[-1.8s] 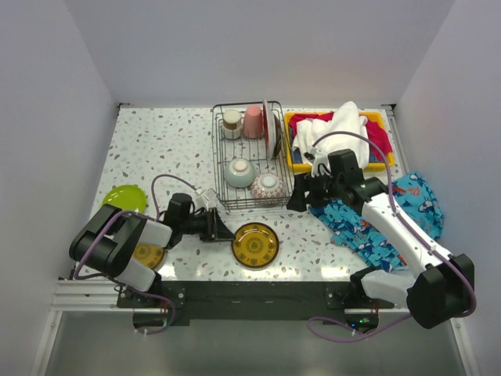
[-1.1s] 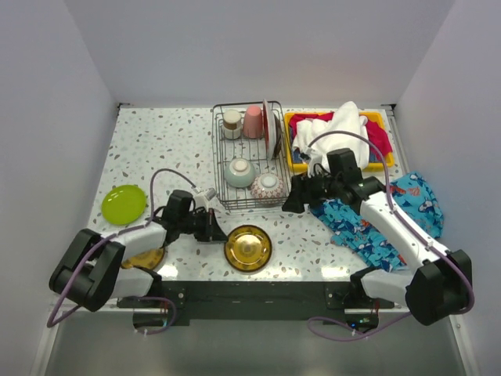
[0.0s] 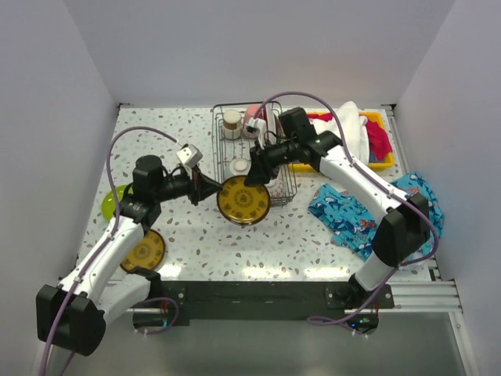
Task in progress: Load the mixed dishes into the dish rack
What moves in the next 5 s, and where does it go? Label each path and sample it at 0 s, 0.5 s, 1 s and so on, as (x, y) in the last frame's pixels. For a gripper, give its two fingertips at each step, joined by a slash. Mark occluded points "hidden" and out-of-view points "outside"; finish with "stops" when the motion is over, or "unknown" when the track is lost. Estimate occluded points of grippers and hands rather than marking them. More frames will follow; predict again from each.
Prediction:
yellow patterned plate: (243, 200) (234, 176) (237, 125) hidden hidden hidden hidden hidden hidden hidden hidden
robot's left gripper: (222, 186)/(222, 186) (198, 158)/(205, 163) (146, 132)/(167, 136) (146, 140)/(167, 144) (145, 142)/(166, 146) (146, 146)/(167, 150) (145, 152)/(169, 157) (127, 172)/(149, 177) (134, 200)/(149, 203) (127, 222)/(141, 228) (119, 246)/(132, 250)
robot's right gripper: (244, 184)/(246, 179) (239, 172)/(240, 170) (244, 119)/(247, 118) (263, 122)/(266, 122) (264, 133)/(266, 132) (262, 140)/(267, 138) (254, 139)/(269, 135) (248, 164)/(269, 155) (230, 178)/(248, 166) (226, 188)/(239, 173) (225, 189)/(237, 173)

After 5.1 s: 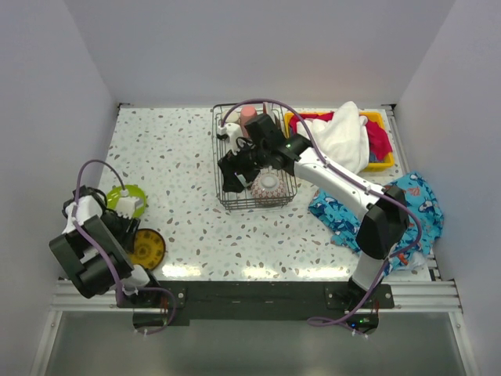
yellow patterned plate: (142, 250) (150, 252) (156, 218) (171, 203) (181, 185) (212, 132) hidden (252, 129) (252, 130) hidden (252, 141)
robot's left gripper: (119, 247)/(133, 251) (131, 244)/(132, 244) (137, 206)/(137, 206) (155, 187)/(155, 188) (152, 169)/(159, 176) (116, 119)/(143, 128) (119, 120)/(145, 127) (121, 123)/(147, 129) (125, 126)/(150, 131) (129, 135)/(154, 140) (120, 164)/(146, 168)
robot's right gripper: (224, 189)/(236, 173) (223, 196)/(232, 179) (198, 194)/(204, 179) (179, 200)/(184, 188) (184, 185)/(185, 184) (228, 124)/(230, 123) (249, 119)/(251, 119) (255, 128)/(257, 128) (257, 133)/(259, 133) (255, 140)/(262, 139) (248, 130)/(263, 127)

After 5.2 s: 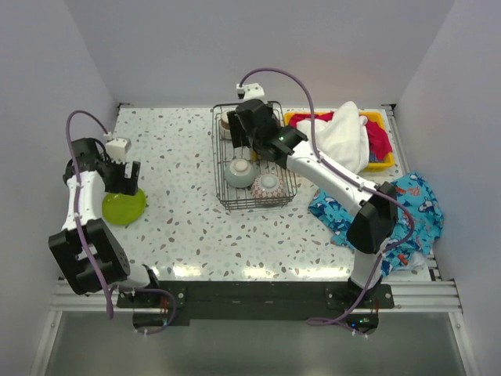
lime green plate: (124, 204) (124, 204) (124, 204) (124, 204) (124, 204) (152, 213) (164, 218) (165, 219) (164, 220) (166, 214) (170, 206)
pale green bowl: (240, 172) (240, 172) (240, 172) (242, 174) (239, 186) (238, 190) stops
robot's left gripper: (110, 185)/(137, 190) (130, 217)/(136, 219) (139, 237)/(143, 239) (132, 212)/(137, 214) (127, 208)/(136, 210) (144, 223)/(151, 227) (143, 198)/(159, 205) (137, 209)/(152, 211) (142, 212)/(148, 213) (149, 201)/(150, 201) (153, 188)/(153, 188)
robot's right gripper: (238, 134)/(260, 129) (237, 151)/(238, 151) (238, 162)/(238, 162) (243, 164)/(244, 164) (240, 185)/(240, 185) (230, 166)/(230, 166) (226, 167)/(226, 167) (213, 181)/(225, 169) (210, 183)/(222, 171) (198, 193)/(206, 181) (186, 197)/(191, 188)

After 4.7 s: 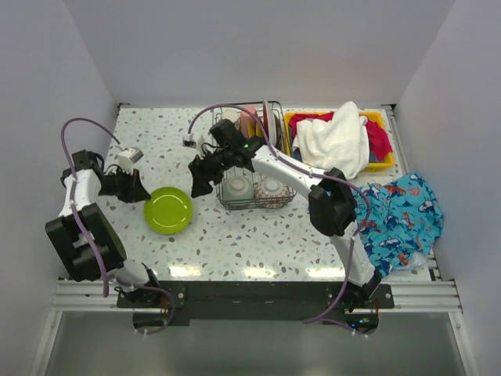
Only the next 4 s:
lime green plate: (168, 210) (172, 199) (178, 179) (210, 131) hidden hidden hidden hidden (243, 139)
robot's left gripper: (150, 196)/(150, 196) (156, 188)/(156, 188) (116, 140)/(142, 146) (99, 128)/(126, 124) (101, 128)/(128, 124) (102, 130)/(129, 126) (103, 131)/(130, 128) (104, 132)/(131, 128) (118, 129)/(144, 128)
robot's right gripper: (192, 196)/(198, 185) (183, 193)/(186, 188) (187, 181)/(188, 181) (223, 111)/(224, 111) (245, 117)/(246, 117) (255, 121)/(256, 120) (255, 125)/(256, 125) (244, 135)/(259, 131) (240, 120)/(266, 113)

